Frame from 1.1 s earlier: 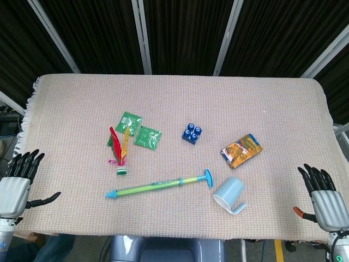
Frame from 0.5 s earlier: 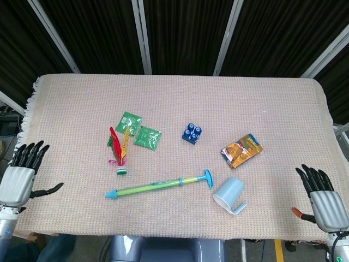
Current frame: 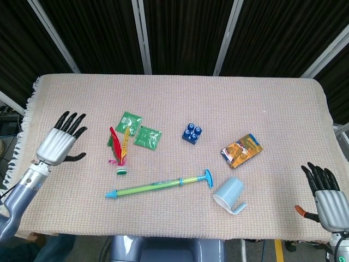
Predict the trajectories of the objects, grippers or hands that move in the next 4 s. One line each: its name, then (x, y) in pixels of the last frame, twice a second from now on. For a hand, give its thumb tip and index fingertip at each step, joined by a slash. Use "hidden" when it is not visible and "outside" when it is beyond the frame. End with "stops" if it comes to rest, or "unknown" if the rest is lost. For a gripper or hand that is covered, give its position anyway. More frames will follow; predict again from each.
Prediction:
colorful feather shuttlecock: (119, 151) (119, 151) (119, 151) (118, 152) (117, 155) (114, 162) (111, 172) (110, 176) (111, 175)
left robot hand: (85, 154)/(87, 128) (103, 150)/(109, 128) (109, 151)/(116, 132) (109, 149)/(116, 131) (109, 149)/(115, 134) (106, 152)/(110, 143) (98, 167)/(105, 152) (68, 185)/(73, 152) (38, 194)/(25, 154)
right robot hand: (296, 206)/(302, 166) (297, 202)/(304, 163) (297, 200)/(304, 161) (296, 200)/(302, 161) (294, 200)/(299, 161) (292, 201)/(297, 162) (291, 202)/(296, 163) stops

